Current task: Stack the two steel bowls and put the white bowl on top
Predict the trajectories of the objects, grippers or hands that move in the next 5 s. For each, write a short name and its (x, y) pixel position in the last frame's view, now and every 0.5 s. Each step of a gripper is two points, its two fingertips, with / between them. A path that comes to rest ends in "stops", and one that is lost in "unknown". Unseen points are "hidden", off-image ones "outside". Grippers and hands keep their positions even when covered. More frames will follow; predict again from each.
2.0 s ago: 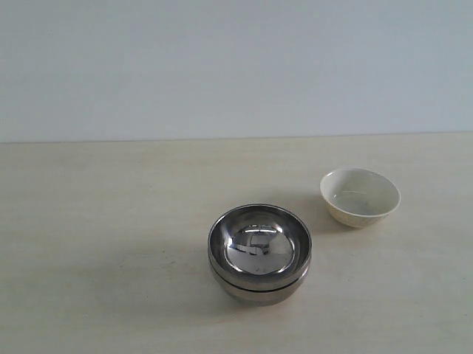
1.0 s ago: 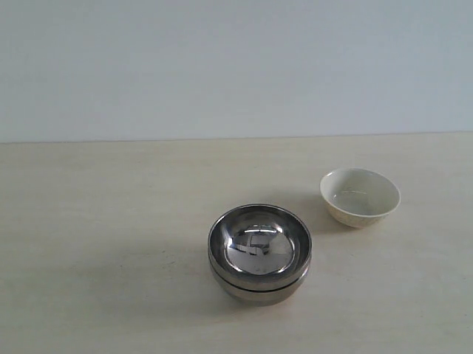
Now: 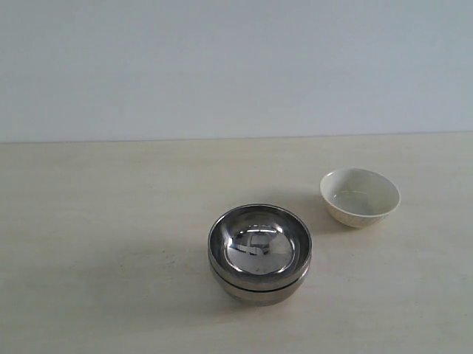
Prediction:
robot's right gripper: outside outside outside outside outside (462, 145)/outside (420, 152)/(453, 161) (400, 167)/(440, 178) (377, 184)/(414, 194) (367, 201)/(403, 210) (385, 203)/(385, 203)

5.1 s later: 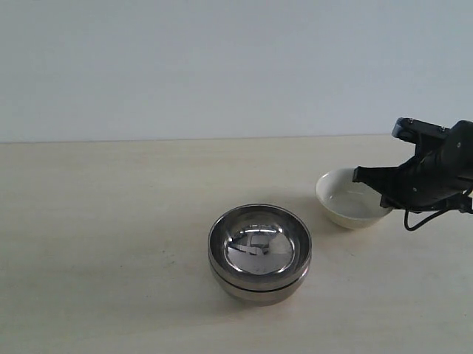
white ceramic bowl: (356, 198) (360, 198) (375, 187) (355, 184) (327, 192) (295, 206) (278, 215) (267, 235) (267, 237) (262, 245) (259, 247)
robot's right gripper: (385, 203)/(385, 203) (387, 195)/(387, 195) (410, 187)/(411, 188) (413, 185)/(414, 185) (348, 187)/(349, 187) (333, 204)/(334, 204) (308, 209)/(308, 209) (303, 231)/(303, 231) (302, 228)/(303, 228) (286, 230)/(304, 232) (292, 229)/(294, 229)

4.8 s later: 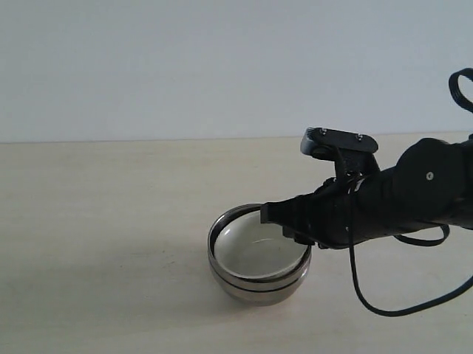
white ceramic bowl: (261, 247) (256, 248) (253, 249) (253, 251) stops
steel bowl: (259, 249) (254, 251) (253, 252) (252, 256) stops
steel bowl: (259, 262) (254, 264) (253, 265) (252, 269) stops
robot's right gripper: (282, 229)/(304, 231) (291, 228)/(296, 228) (292, 230)/(295, 230) (293, 234)/(293, 234) (283, 236)/(307, 235) (299, 237)/(299, 237) (302, 197)/(303, 197) (394, 180)/(394, 180) outside (472, 252)/(472, 252) outside

